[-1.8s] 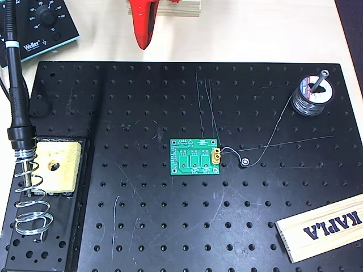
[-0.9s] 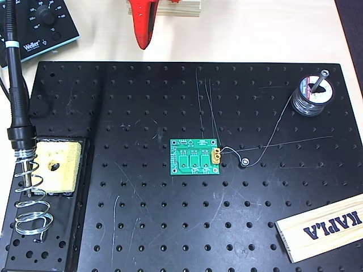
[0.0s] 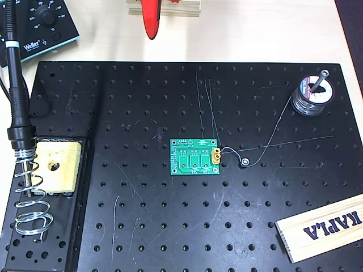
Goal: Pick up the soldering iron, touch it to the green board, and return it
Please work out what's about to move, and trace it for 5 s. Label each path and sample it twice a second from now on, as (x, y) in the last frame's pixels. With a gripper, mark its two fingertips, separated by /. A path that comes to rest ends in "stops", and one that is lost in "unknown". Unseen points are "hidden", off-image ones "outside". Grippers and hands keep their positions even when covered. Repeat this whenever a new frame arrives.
black soldering iron: (18, 92) (18, 92) (18, 92) (18, 92) (18, 92) (18, 92) (18, 92) (18, 92) (17, 92) (18, 90) (9, 37)
gripper: (152, 40)/(152, 40) (151, 30)/(151, 30) (151, 30)/(151, 30) (155, 46)/(155, 46) (149, 86)/(149, 86) (164, 104)/(159, 113) (91, 117)/(74, 133) (33, 113)/(10, 127) (24, 111)/(6, 121) (16, 107)/(11, 109) (5, 51)/outside

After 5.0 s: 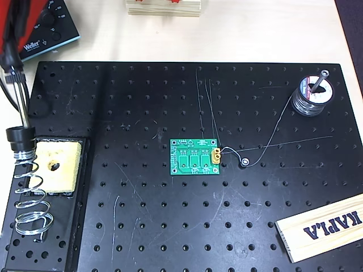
black soldering iron: (9, 37) (26, 6) (109, 32) (176, 65) (168, 73) (160, 82) (156, 86) (154, 87) (154, 87) (154, 87) (150, 85)
gripper: (5, 51)/outside (25, 7)/(21, 7) (114, 47)/(111, 48) (186, 84)/(185, 86) (185, 93)/(184, 95) (172, 99)/(170, 101) (170, 103)/(168, 106) (167, 106)/(165, 108) stops

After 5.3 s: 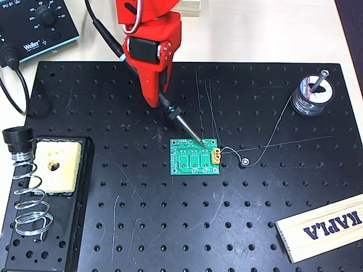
black soldering iron: (146, 82) (139, 95) (144, 101) (148, 107) (148, 107) (146, 106) (146, 106) (146, 106) (134, 105) (100, 83) (62, 31)
gripper: (158, 99)/(157, 101) (151, 112)/(150, 114) (160, 127)/(159, 129) (164, 125)/(163, 127) (161, 122)/(159, 124) (161, 122)/(159, 125) (161, 122)/(159, 125) (161, 122)/(159, 125) (154, 123)/(152, 125) (116, 110)/(114, 112) (69, 43)/(65, 45)

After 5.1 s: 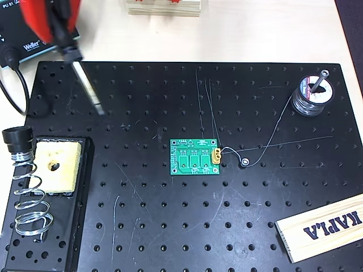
black soldering iron: (57, 24) (6, 30) (0, 57) (0, 53) (0, 49) (1, 59) (2, 70) (6, 83) (9, 96) (39, 94) (44, 92)
gripper: (61, 36)/(56, 37) (1, 35)/outside outside outside outside outside (11, 88)/(6, 90) (40, 103)/(34, 105) (45, 132)/(40, 134) (71, 117)/(52, 128) (72, 112)/(51, 125)

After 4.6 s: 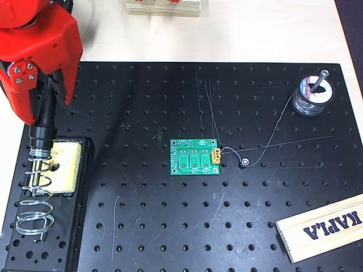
black soldering iron: (49, 92) (42, 92) (17, 92) stops
gripper: (75, 115)/(56, 126) (71, 111)/(46, 128) (40, 117)/(10, 136) (118, 82)/(118, 82) (150, 42)/(150, 42) (146, 46)/(146, 46) (139, 47)/(139, 47) stops

